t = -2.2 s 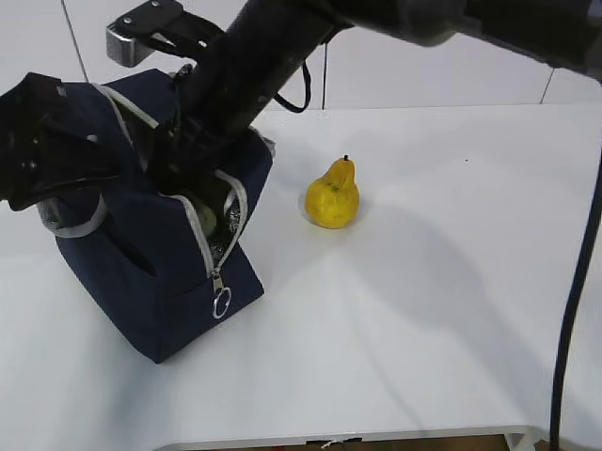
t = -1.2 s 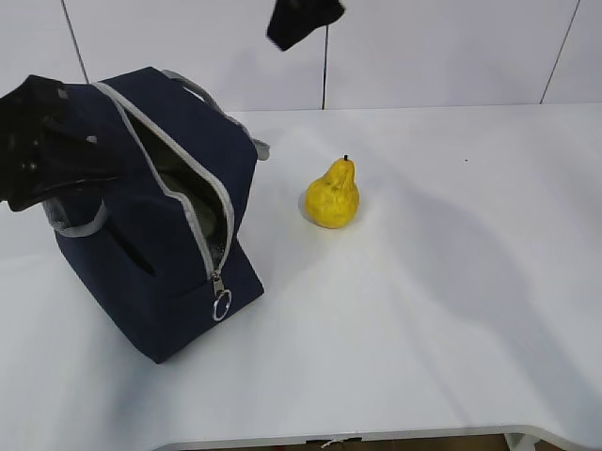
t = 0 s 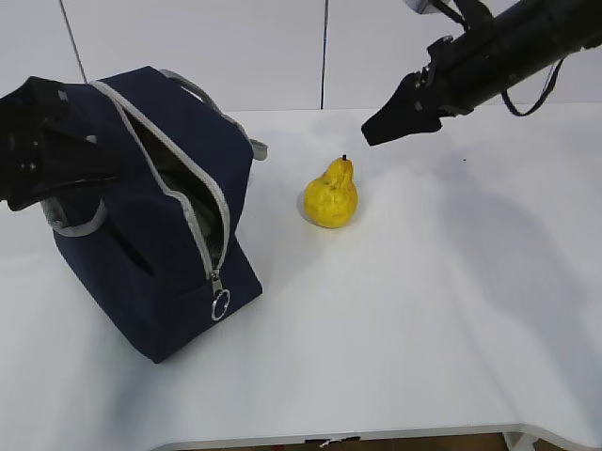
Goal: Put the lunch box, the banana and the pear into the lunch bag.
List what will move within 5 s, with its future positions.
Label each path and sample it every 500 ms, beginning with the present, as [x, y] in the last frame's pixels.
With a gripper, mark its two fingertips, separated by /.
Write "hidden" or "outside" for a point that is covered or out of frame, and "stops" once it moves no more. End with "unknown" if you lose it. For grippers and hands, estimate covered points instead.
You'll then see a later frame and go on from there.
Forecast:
robot's right gripper: [363, 137]/[378, 125] [356, 166]/[372, 153] [349, 170]/[369, 159] [354, 163]/[375, 149] [354, 170]/[374, 156] [346, 168]/[366, 154] [335, 160]/[358, 146] [328, 177]/[351, 165] [315, 176]/[338, 163] stops

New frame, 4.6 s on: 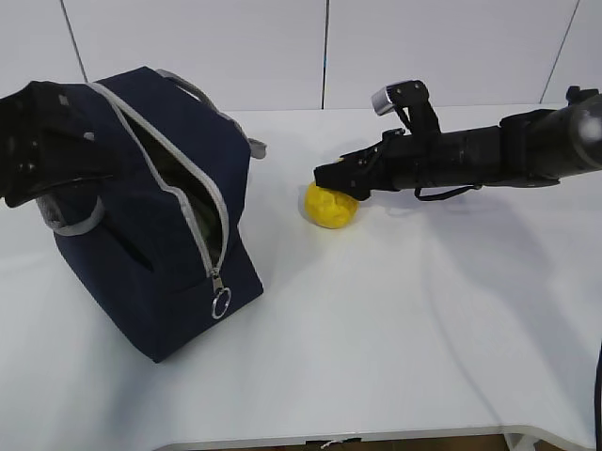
yellow pear: [332, 195] [332, 195] [332, 195] [332, 195] [332, 195] [332, 195] [332, 195] [332, 196] [331, 195] [323, 166] [297, 100]
robot's right gripper: [316, 177]/[339, 163] [318, 176]/[337, 164] [320, 174]/[335, 165] [321, 172]/[334, 165] [321, 172]/[334, 165] [321, 172]/[334, 165] [322, 171]/[333, 164] [321, 171]/[333, 165] [320, 172]/[332, 165] [318, 151]/[329, 143] [312, 45]/[323, 34]

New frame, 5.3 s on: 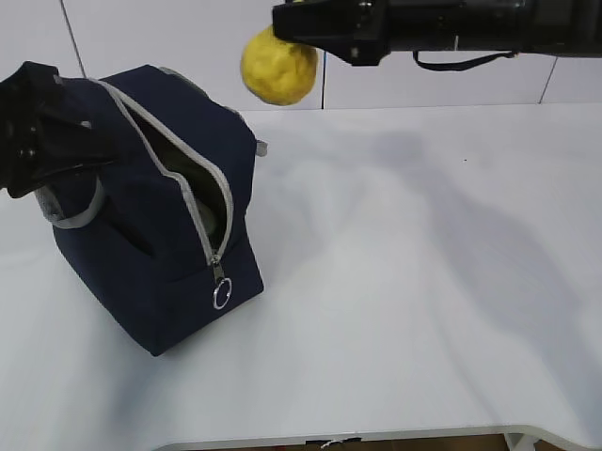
yellow pear: [280, 57] [192, 82] [170, 121] [181, 164] [188, 185] [201, 213] [204, 228] [207, 242] stops
robot's right gripper: [271, 19]/[281, 5] [165, 40]/[179, 19] [155, 113]/[168, 94] [160, 142]/[172, 124] [163, 164]/[175, 147] [161, 166]/[176, 144] [157, 136]/[173, 112] [163, 24]/[191, 15] [177, 61]/[206, 59] [186, 52]/[214, 53] [186, 83]/[212, 85]

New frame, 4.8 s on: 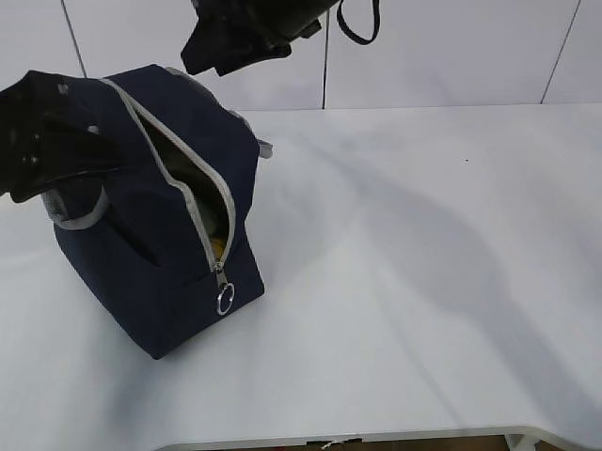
navy zippered lunch bag: [156, 208] [156, 208] [156, 208] [190, 193] [224, 179] [258, 164] [331, 188] [356, 194] [357, 194] [352, 192] [352, 190]
green lunch box: [174, 222] [174, 222] [174, 222] [204, 210] [235, 198] [265, 187] [336, 205] [360, 209] [359, 208] [354, 208] [353, 207]
robot's left gripper: [123, 152]/[125, 151] [124, 153]/[125, 151] [124, 153]/[125, 151] [117, 148]/[118, 146] [115, 127]/[117, 125] [190, 95]/[192, 94] [281, 129]/[283, 129] [317, 148]/[319, 148] [309, 139]/[311, 139] [305, 134]/[306, 134] [301, 130]/[303, 130]
robot's right gripper: [188, 62]/[215, 63] [185, 88]/[210, 90] [187, 105]/[203, 106] [195, 103]/[196, 103] [234, 72]/[235, 72] [300, 52]/[302, 52] [377, 94]/[379, 94] [422, 99]/[424, 99] [414, 103]/[416, 102] [407, 101]/[408, 101] [399, 101]/[413, 99]

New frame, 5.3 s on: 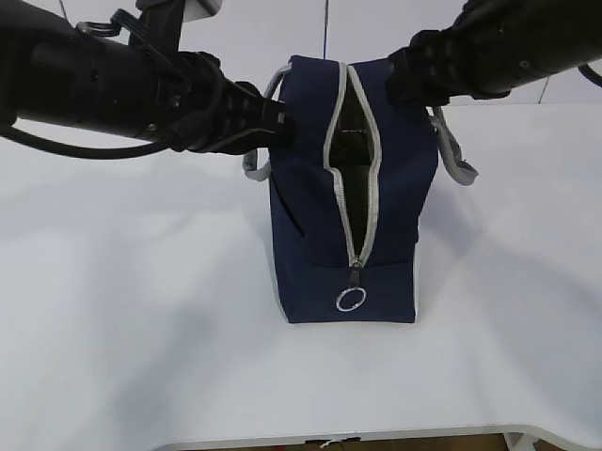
robot's right gripper: [385, 92]/[422, 86] [410, 43]/[450, 34] outside [567, 94]/outside [590, 277]/outside [473, 321]/[487, 259] [384, 321]/[396, 274] [367, 336]/[375, 290] [359, 332]/[371, 293] [345, 311]/[358, 274] [335, 307]/[347, 271]

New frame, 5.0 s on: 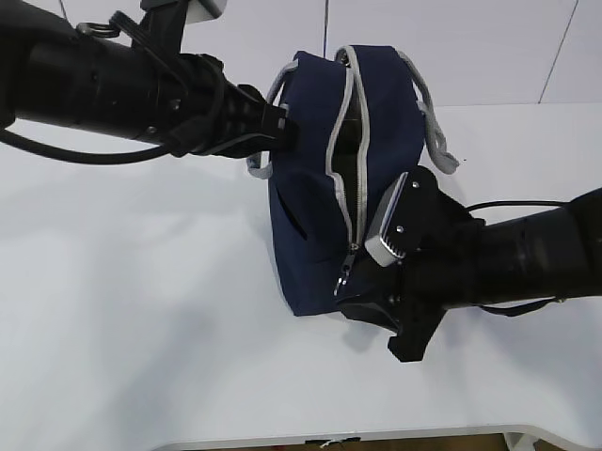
robot's left gripper: [305, 135]/[307, 135] [306, 136]/[308, 136] [306, 137]/[308, 137] [306, 137]/[308, 137] [306, 137]/[308, 137] [307, 137]/[309, 137] [307, 137]/[309, 137] [307, 137]/[309, 137] [308, 134]/[310, 134] [297, 134]/[337, 128] [287, 145]/[326, 146]
robot's right gripper: [339, 307]/[352, 271] [327, 312]/[339, 275] [330, 295]/[338, 271] [336, 277]/[337, 275] [339, 289]/[340, 288] [357, 280]/[357, 279] [369, 277]/[369, 276] [380, 278]/[381, 277] [381, 276]/[382, 274] [373, 259]/[374, 257] [372, 255]/[372, 254]

